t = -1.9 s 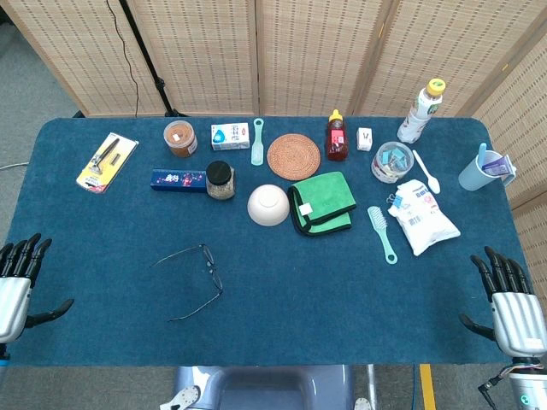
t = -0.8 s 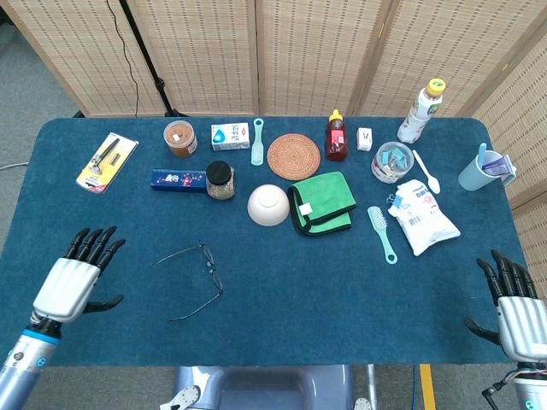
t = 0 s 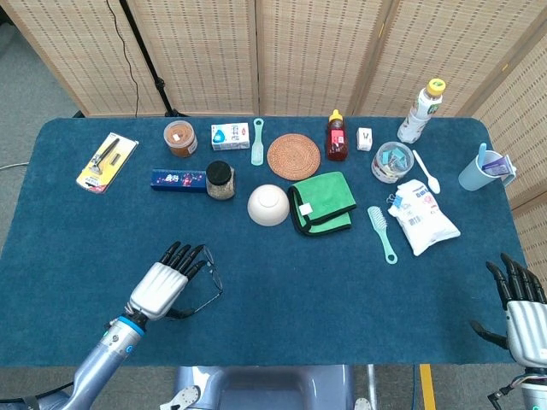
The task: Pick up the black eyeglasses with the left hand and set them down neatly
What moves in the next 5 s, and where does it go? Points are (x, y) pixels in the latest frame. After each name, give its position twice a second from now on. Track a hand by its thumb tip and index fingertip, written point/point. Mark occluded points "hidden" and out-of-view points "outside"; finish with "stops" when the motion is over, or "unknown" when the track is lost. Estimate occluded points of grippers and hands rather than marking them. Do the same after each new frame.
left robot hand: (194, 311)/(206, 261) (209, 309)/(215, 263) (210, 307)/(215, 262) (209, 307)/(213, 262) (211, 307)/(215, 263) (209, 303)/(211, 263) (209, 301)/(209, 266) (208, 300)/(208, 269) (206, 300)/(207, 271) stops
right robot hand: (471, 321)/(487, 262) (479, 325)/(497, 266) (481, 325)/(501, 267) (485, 328)/(504, 269) (487, 329)/(509, 271) (487, 329)/(508, 271) (487, 329)/(508, 271) (486, 329)/(508, 271) (487, 330)/(509, 271) stops

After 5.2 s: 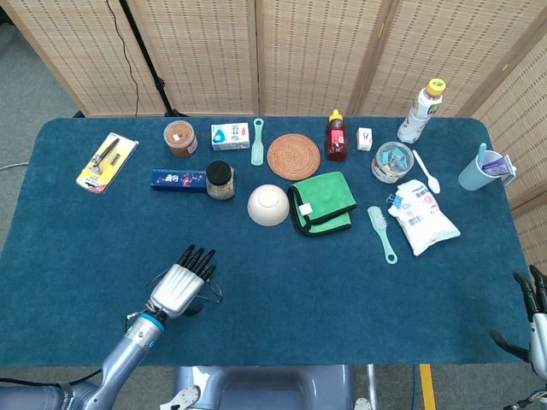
black eyeglasses: (199, 280) (198, 284) (196, 289) (197, 291) (199, 292) (207, 289) stops
left robot hand: (203, 305)/(215, 266) (206, 300)/(213, 268) (207, 298)/(211, 271) (208, 296)/(212, 269) (214, 294)/(219, 264) (228, 289)/(231, 257) (222, 287)/(227, 254) (196, 295)/(215, 255) (185, 290)/(217, 259) (181, 290)/(214, 263) (179, 292)/(210, 267)

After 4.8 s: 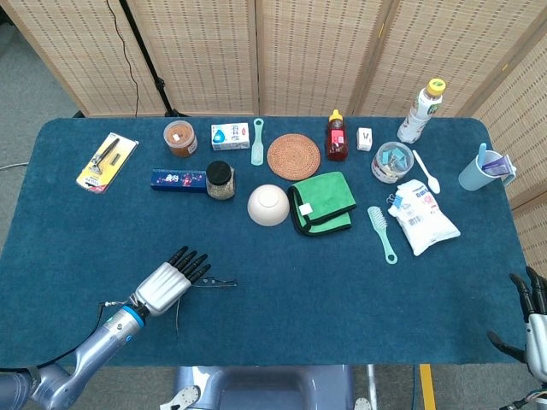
black eyeglasses: (208, 289) (208, 289) (209, 290) (207, 291) (199, 296) (191, 300) (187, 302) (191, 297) (201, 287) (209, 278) (209, 278)
left robot hand: (179, 291)/(210, 266) (179, 292)/(209, 268) (183, 292)/(209, 274) (183, 291)/(206, 275) (181, 291)/(200, 277) (180, 291)/(195, 277) (179, 290)/(193, 275) (183, 286)/(197, 269) (195, 280)/(214, 249) (191, 276)/(213, 229) (146, 281)/(158, 229)
right robot hand: (487, 332)/(510, 274) (488, 333)/(511, 275) (491, 334)/(515, 276) (490, 333)/(513, 275) (488, 332)/(511, 274) (489, 333)/(511, 275) (489, 333)/(512, 276) (489, 332)/(512, 276) (490, 332)/(513, 275) (486, 329)/(507, 271) (468, 319)/(481, 260)

